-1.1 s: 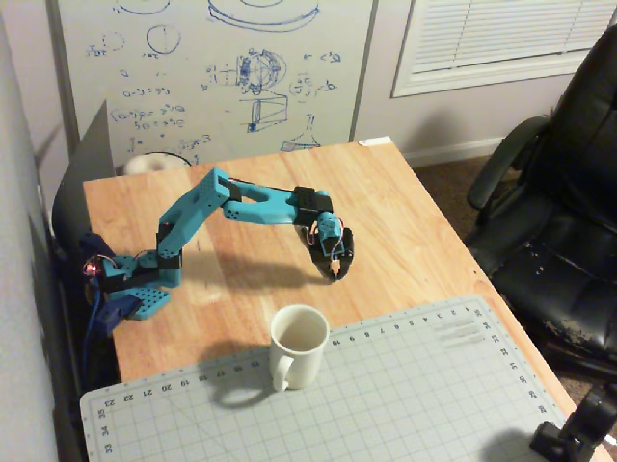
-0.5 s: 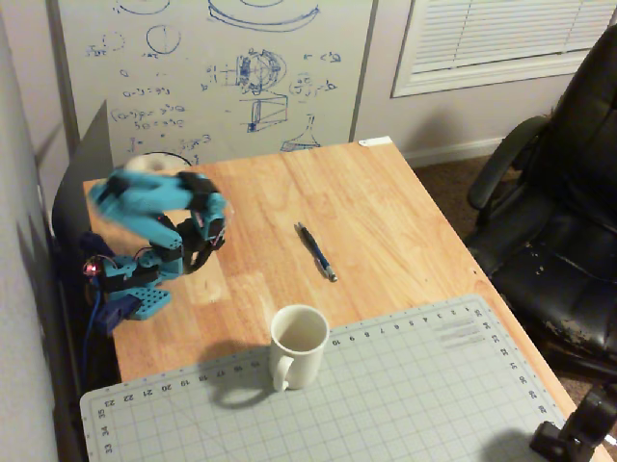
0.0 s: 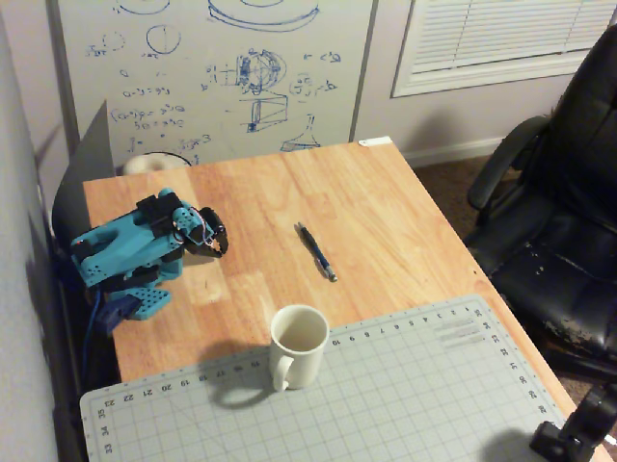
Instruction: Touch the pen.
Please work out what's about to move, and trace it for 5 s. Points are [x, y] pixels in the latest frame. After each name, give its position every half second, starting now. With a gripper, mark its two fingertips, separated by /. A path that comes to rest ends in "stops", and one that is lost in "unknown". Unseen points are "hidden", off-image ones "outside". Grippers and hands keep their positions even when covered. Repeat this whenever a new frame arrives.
black robot gripper: [218, 256]/[223, 254] [218, 256]/[223, 254] [229, 234]/[233, 231] [266, 202]/[270, 198] [309, 212]/[314, 209] [323, 224]/[327, 222] [332, 238]/[337, 236] [333, 238]/[337, 235] [328, 234]/[333, 231] [308, 220]/[313, 218] [301, 231]/[305, 230]

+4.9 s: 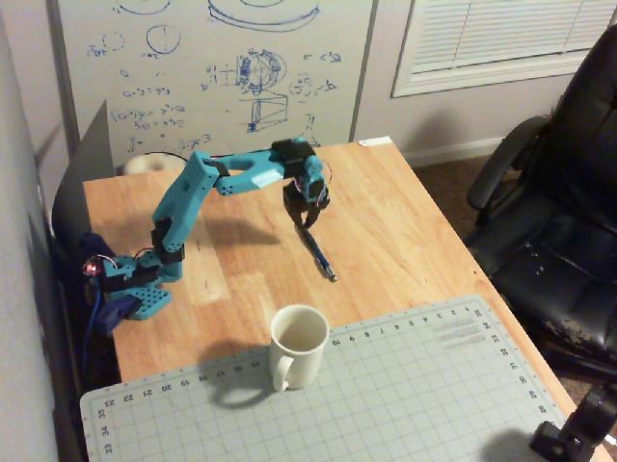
black robot gripper: [302, 229]/[307, 228] [296, 238]/[300, 236] [289, 246]/[294, 244] [301, 226]/[306, 225] [317, 227]/[322, 224] [314, 229]/[319, 226] [312, 232]/[316, 230] stops

